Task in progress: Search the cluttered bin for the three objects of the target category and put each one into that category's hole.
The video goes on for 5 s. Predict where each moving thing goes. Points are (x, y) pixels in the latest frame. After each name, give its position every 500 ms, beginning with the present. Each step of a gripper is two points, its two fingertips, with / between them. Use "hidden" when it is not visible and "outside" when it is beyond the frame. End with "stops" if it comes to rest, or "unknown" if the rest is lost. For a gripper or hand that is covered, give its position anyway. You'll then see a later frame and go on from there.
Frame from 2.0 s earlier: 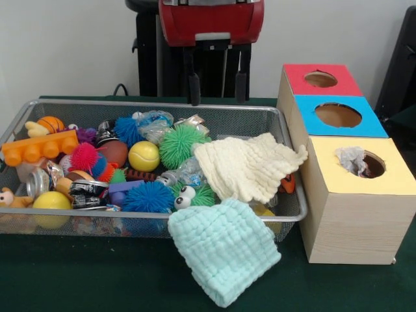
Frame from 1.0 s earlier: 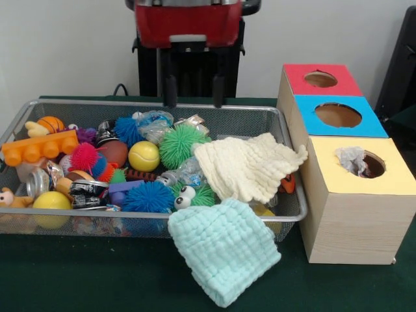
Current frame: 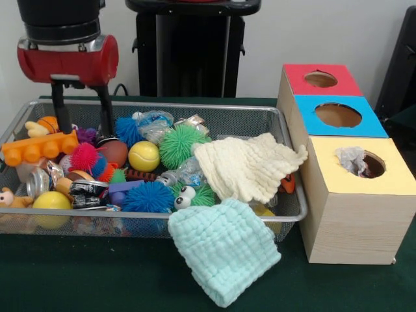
gripper: (99, 135)/(67, 133) (98, 164)/(68, 162) (106, 181)/(77, 180) (110, 186)/(81, 185) (105, 192)/(76, 191) (107, 206)/(78, 205) (115, 215)/(87, 215) (126, 221)/(99, 221) (116, 212)/(88, 211) (80, 200)/(51, 198) (74, 195)/(45, 193)

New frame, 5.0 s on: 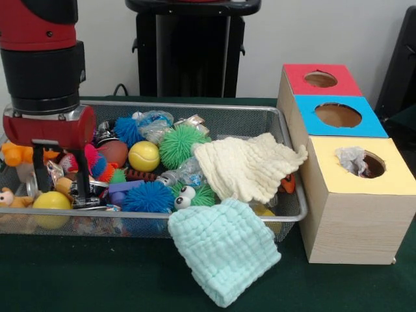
crushed black soda can: (89, 194) (89, 194) (89, 194) (89, 194) (89, 194) (87, 195) (75, 196) (58, 195) (52, 195) (55, 196) (63, 196)
toy hamburger: (76, 187) (76, 187) (76, 187) (76, 187) (76, 187) (76, 187) (78, 188) (82, 190) stops
gripper: (76, 194)/(47, 192) (94, 179)/(65, 178) (106, 171)/(78, 170) (121, 179)/(92, 179) (136, 194)/(109, 195) (141, 199)/(114, 200) (122, 198)/(96, 199) (112, 198)/(86, 198) (107, 198)/(81, 199) (110, 204)/(84, 204) (123, 212)/(98, 213)

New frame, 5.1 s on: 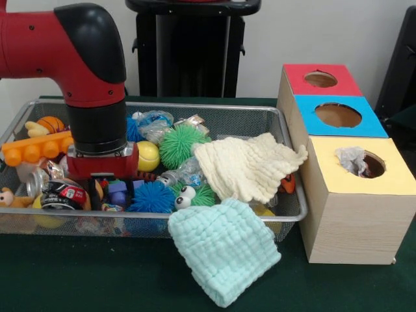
colorful crumpled paper: (103, 222) (103, 223) (104, 224) (104, 221) (99, 190) (96, 147) (157, 122) (248, 108) (316, 102) (323, 114) (290, 140)
crushed black soda can: (64, 196) (60, 196) (47, 194) (48, 194) (66, 196) stops
gripper: (124, 213)/(99, 214) (126, 221)/(101, 222) (115, 226)/(103, 227) (107, 226)/(107, 226) (101, 202)/(101, 202) (94, 151)/(94, 151) (148, 123)/(148, 123) (254, 106)/(254, 106) (331, 98)/(331, 98) (341, 106)/(341, 106) (299, 140)/(299, 140)

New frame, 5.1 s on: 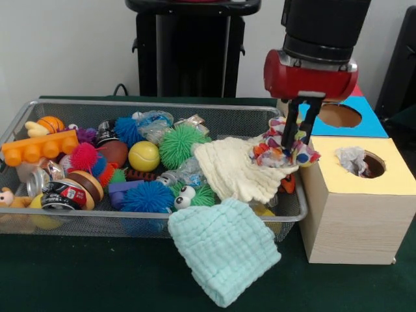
colorful crumpled paper: (283, 146) (298, 148) (319, 146) (329, 142) (349, 138) (360, 136) (356, 139) (352, 154) (352, 160) (356, 158) (360, 158)
white crumpled paper: (352, 161) (353, 161) (355, 161) (358, 162) (362, 164) (360, 165) (359, 166) hidden hidden hidden hidden
gripper: (295, 143)/(295, 143) (300, 154)/(300, 154) (328, 148)/(328, 148) (336, 142)/(336, 142) (357, 138)/(357, 138) (370, 134)/(370, 134) (365, 137)/(365, 137) (359, 156)/(359, 156) (354, 163)/(354, 163) (356, 161)/(356, 161) (364, 161)/(364, 161)

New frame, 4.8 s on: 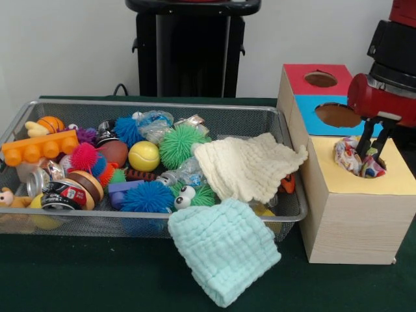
gripper: (361, 161)/(361, 161) (365, 162)/(365, 162) (366, 163)/(366, 163) (367, 162)/(367, 162) (367, 162)/(367, 162) (367, 162)/(367, 162) (375, 163)/(350, 157) (378, 163)/(353, 157) (383, 162)/(356, 155) (395, 150)/(368, 144) (403, 133)/(374, 126)

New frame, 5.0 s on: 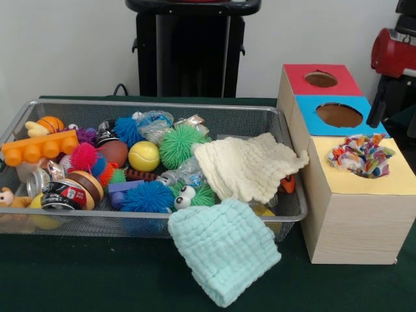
gripper: (403, 132)/(374, 126) (380, 123)/(348, 116) (347, 117)/(347, 117) (356, 116)/(356, 116) (357, 116)/(357, 116) (360, 125)/(360, 125) (365, 141)/(365, 141) (366, 151)/(366, 151) (365, 158)/(365, 158) (364, 162)/(364, 162) (366, 174)/(366, 174)

